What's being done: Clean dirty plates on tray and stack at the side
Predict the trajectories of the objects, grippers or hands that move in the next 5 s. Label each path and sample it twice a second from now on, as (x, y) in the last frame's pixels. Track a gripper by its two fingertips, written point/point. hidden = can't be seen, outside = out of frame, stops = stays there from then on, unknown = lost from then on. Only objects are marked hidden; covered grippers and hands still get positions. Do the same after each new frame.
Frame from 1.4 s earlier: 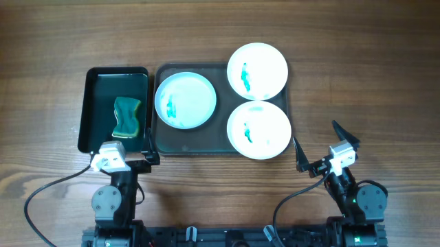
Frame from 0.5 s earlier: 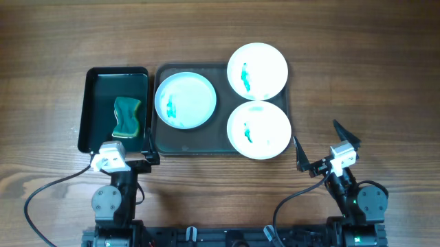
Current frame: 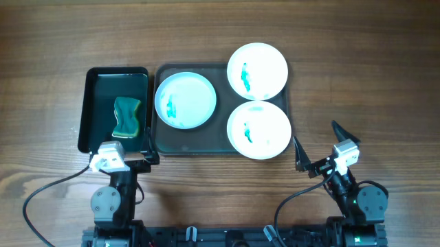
green and yellow sponge: (126, 117) (126, 117) (126, 117) (126, 117) (126, 117) (126, 118) (125, 120) (125, 121) (119, 108) (118, 104) (119, 104)
robot's left gripper: (109, 133)/(145, 129) (88, 116)/(130, 108) (112, 96)/(149, 88) (102, 104)/(138, 91) (106, 107)/(137, 97) (122, 113)/(139, 109) (122, 120)/(135, 117) (121, 119)/(132, 117) (116, 101)/(116, 101) (118, 98)/(118, 98) (117, 97)/(118, 97)
robot's right gripper: (296, 137)/(331, 122) (294, 99)/(327, 90) (252, 88)/(272, 88) (212, 101)/(222, 102) (213, 103)/(213, 103) stops

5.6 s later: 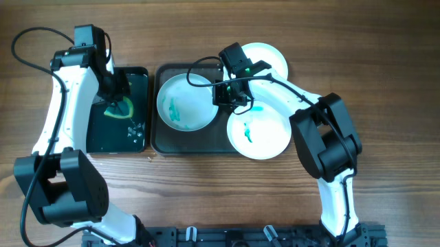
green and yellow sponge: (120, 103) (163, 98) (190, 106) (202, 103) (187, 91) (144, 69) (138, 73) (150, 78) (164, 79) (170, 80) (170, 80)
light blue plate: (188, 102) (188, 102) (194, 102) (192, 103) (191, 105) (194, 107) (209, 74) (230, 74) (303, 95) (332, 104) (332, 104)
robot's left gripper: (117, 97)/(118, 97) (159, 92)/(159, 92) (194, 102)/(194, 102) (187, 107)/(187, 107) (171, 109)/(171, 109) (146, 65)/(146, 65) (134, 68)/(134, 68) (147, 72)/(147, 72) (169, 74)/(169, 74) stops
robot's right gripper: (215, 102)/(215, 102) (215, 102)/(215, 103) (221, 103)/(221, 103) (218, 106)/(218, 106) (218, 105)/(218, 105) (221, 104)/(221, 104) (227, 71)/(227, 71) (265, 64)/(265, 64) (362, 110)/(363, 111) (333, 101)/(342, 106) (288, 134)/(295, 136)

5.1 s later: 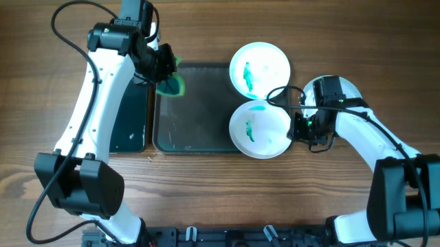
green and yellow sponge: (170, 80) (170, 80) (171, 83) (180, 99) (194, 115) (200, 113) (189, 119) (214, 107) (168, 98) (167, 79) (167, 79)
white plate: (261, 129) (219, 117) (200, 111) (199, 110) (198, 108) (197, 108) (195, 109) (197, 109) (200, 110) (230, 112) (238, 116)
robot's left gripper: (169, 74)/(169, 74) (168, 74)/(169, 74) (169, 76)/(169, 76) (184, 94)/(184, 94) (210, 109)/(210, 109) (184, 111)/(184, 111) (185, 110)/(185, 110) (212, 105)/(212, 105) (166, 86)/(166, 86) (165, 70)/(165, 70) (165, 71)/(165, 71)
robot's right gripper: (288, 136)/(294, 137) (250, 114)/(251, 115) (225, 110)/(234, 112) (228, 110)/(228, 110) (228, 110)/(228, 110) (226, 111)/(226, 111) (225, 110)/(225, 110) (226, 110)/(226, 110) (224, 110)/(224, 110) (250, 94)/(250, 94) (273, 94)/(276, 94)

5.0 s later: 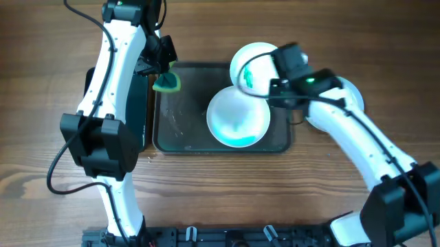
green and yellow sponge: (167, 79) (167, 79) (167, 79) (167, 79) (167, 79) (167, 79) (167, 79) (167, 78) (168, 78) (178, 79) (204, 90)
white plate: (238, 116) (234, 117) (234, 117) (228, 113) (239, 90) (278, 80) (328, 92) (332, 104) stops
white plate: (260, 71) (260, 71) (260, 71) (261, 66) (261, 66) (261, 66) (261, 66) (260, 67) (251, 80) (237, 104) (234, 103)
robot's left gripper: (165, 71)/(165, 71) (165, 72)/(165, 72) (165, 72)/(165, 72) (165, 72)/(165, 72) (165, 72)/(165, 72) (165, 71)/(165, 71) (165, 70)/(165, 70) (165, 69)/(165, 69) (166, 70)/(166, 70) (169, 70)/(169, 70) (197, 76)/(197, 76)
robot's right gripper: (273, 94)/(276, 94) (265, 125)/(270, 126) (261, 118)/(268, 119) (254, 108)/(254, 108) (264, 70)/(264, 70) (265, 87)/(265, 87) (376, 108)/(376, 108) (308, 66)/(320, 71) (264, 104)/(269, 105) (255, 86)/(269, 82) (259, 106)/(259, 106)

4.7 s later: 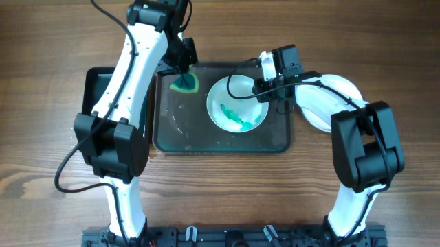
green and yellow sponge: (185, 80) (217, 97) (239, 102) (230, 103) (203, 100) (196, 94) (196, 89) stops
white plate: (237, 104) (232, 102) (232, 103) (229, 104) (228, 106) (242, 105) (256, 102) (256, 101) (257, 99) (261, 93) (270, 80)
robot's left gripper: (184, 71)/(184, 71) (216, 90)/(216, 90) (244, 103)/(244, 103) (209, 102)/(209, 102) (200, 103)/(200, 103) (194, 79)/(194, 79) (194, 79)/(194, 79) (194, 79)/(194, 79) (194, 79)/(194, 79) (194, 79)/(195, 79) (195, 76)/(196, 76)
robot's right gripper: (254, 90)/(262, 88) (259, 108)/(259, 108) (259, 109)/(259, 109) (256, 110)/(257, 110) (255, 109)/(256, 110) (279, 96)/(280, 96) (285, 96)/(285, 96) (287, 94)/(287, 94) (287, 94)/(287, 93) (292, 89)/(292, 89) (288, 76)/(288, 76)

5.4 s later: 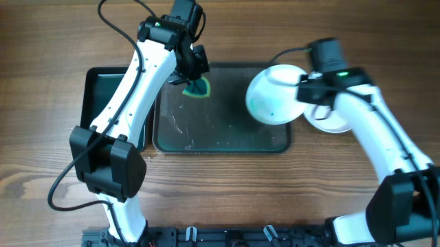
green and yellow sponge: (197, 85) (160, 87) (132, 106) (122, 114) stops
white plate: (277, 95) (329, 102) stops
robot's left gripper: (195, 76)/(196, 76) (166, 79)/(166, 79) (109, 109)/(129, 106) (83, 70)/(121, 61) (83, 71)/(121, 61) (84, 71)/(121, 61) (84, 71)/(121, 61) (90, 88)/(131, 82) (111, 131)/(148, 129) (115, 133)/(150, 132) (115, 133)/(150, 132)
robot's right gripper: (310, 92)/(311, 92) (349, 102)/(368, 118) (304, 89)/(334, 99) (341, 69)/(383, 76) (332, 96)/(375, 91) (306, 130)/(341, 123) stops

